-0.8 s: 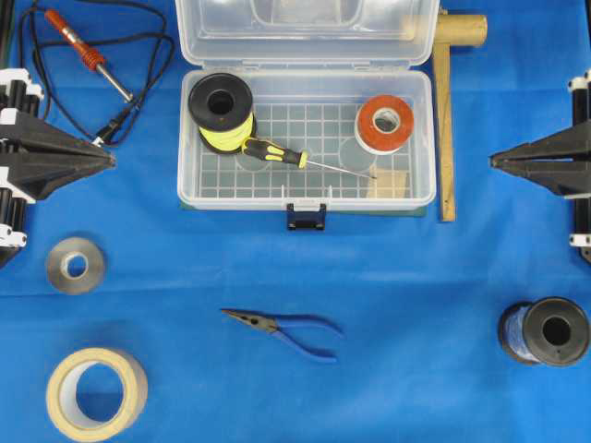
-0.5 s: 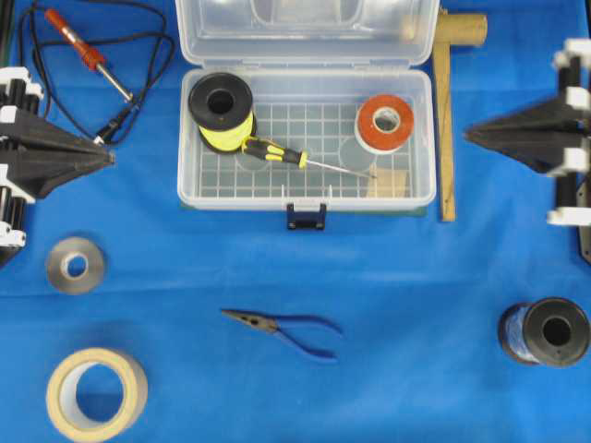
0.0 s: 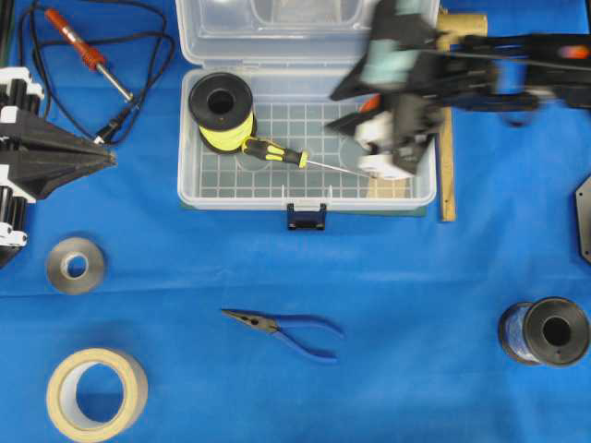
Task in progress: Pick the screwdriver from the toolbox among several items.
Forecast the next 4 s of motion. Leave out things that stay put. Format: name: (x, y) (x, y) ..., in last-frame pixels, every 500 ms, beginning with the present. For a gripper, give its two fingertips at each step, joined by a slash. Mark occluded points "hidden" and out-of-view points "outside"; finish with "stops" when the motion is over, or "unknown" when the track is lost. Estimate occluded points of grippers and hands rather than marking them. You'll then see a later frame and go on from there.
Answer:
yellow and black screwdriver: (307, 161) (307, 161) (308, 159) (319, 169) (321, 226) (309, 297) (302, 301) stops
robot's right gripper: (327, 130)/(337, 92) (285, 161)/(302, 117) (285, 164)/(294, 138) (293, 152)/(299, 133) (307, 264)/(312, 240) (283, 305)/(290, 285) (276, 310)/(284, 288) (296, 287)/(313, 232) (426, 247)/(434, 186)

